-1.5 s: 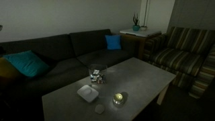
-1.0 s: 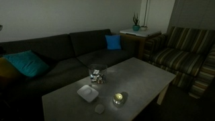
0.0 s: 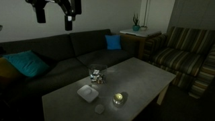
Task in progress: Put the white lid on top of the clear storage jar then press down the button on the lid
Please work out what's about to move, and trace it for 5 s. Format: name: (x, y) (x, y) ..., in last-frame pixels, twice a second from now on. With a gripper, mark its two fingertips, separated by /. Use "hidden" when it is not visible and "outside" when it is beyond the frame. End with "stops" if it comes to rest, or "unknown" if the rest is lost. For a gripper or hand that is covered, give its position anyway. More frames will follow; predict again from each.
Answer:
gripper: (68, 30)/(43, 23) (68, 50)/(45, 42) (76, 46)/(55, 39) (83, 42)/(65, 38) (80, 46)/(62, 41) (83, 41)/(65, 40) (84, 44)/(68, 47) (90, 67)/(76, 71) (91, 67)/(77, 70) (91, 69)/(78, 70) (89, 79)/(77, 78)

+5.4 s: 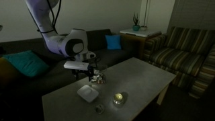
gripper: (89, 80)/(78, 79) (89, 81)/(78, 80) (88, 87)/(77, 85) (92, 89)/(82, 87) (95, 91)/(86, 89) (95, 91)/(86, 88) (94, 91)/(85, 89) (96, 88)/(87, 85) (93, 90)/(84, 87) (89, 93)/(80, 89) (89, 94)/(81, 90)

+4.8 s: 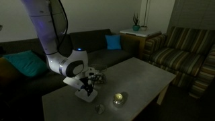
gripper: (89, 95)/(80, 90) (90, 93)/(82, 89) (92, 92)/(84, 88) (93, 92)/(85, 88) (94, 91)/(86, 88) (94, 89)/(90, 87) (95, 90)/(90, 88) (95, 92)/(86, 88) (93, 91)/(85, 87) (90, 91)/(81, 87) (91, 92)/(82, 89)

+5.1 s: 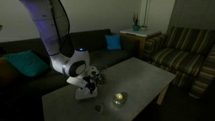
white lid: (86, 92) (87, 93) (88, 93) (89, 93) (90, 91) (92, 82) (95, 68) (93, 59) stops
gripper: (91, 93)/(82, 89) (92, 92)/(84, 89) (91, 91)/(86, 89) (92, 94)/(87, 92) (93, 91)/(88, 89) (95, 82)/(90, 80) (98, 67)/(92, 66) (95, 58)/(90, 57) stops

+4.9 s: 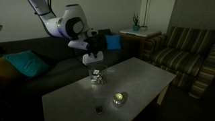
white lid: (93, 58) (93, 58) (93, 57) (94, 56) (94, 58) (95, 62) (95, 64) (95, 65) (98, 64) (98, 65) (98, 66)
gripper: (96, 57)/(91, 56) (96, 57)/(91, 56) (96, 57)/(91, 56) (97, 55)/(92, 54) (97, 57)/(92, 56) (98, 62)/(93, 60) (97, 63)/(93, 61) (98, 65)/(94, 63) (101, 65)/(98, 62) (100, 66)/(97, 63) (101, 66)/(96, 64)

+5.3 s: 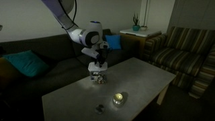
gripper: (101, 67)/(96, 65) (99, 69)/(95, 67) (99, 69)/(94, 68) (99, 69)/(94, 68) (99, 69)/(94, 68) (99, 69)/(95, 68) (102, 69)/(94, 66) (102, 65)/(94, 63) (102, 63)/(93, 61) (101, 62)/(93, 60) (101, 62)/(95, 61)

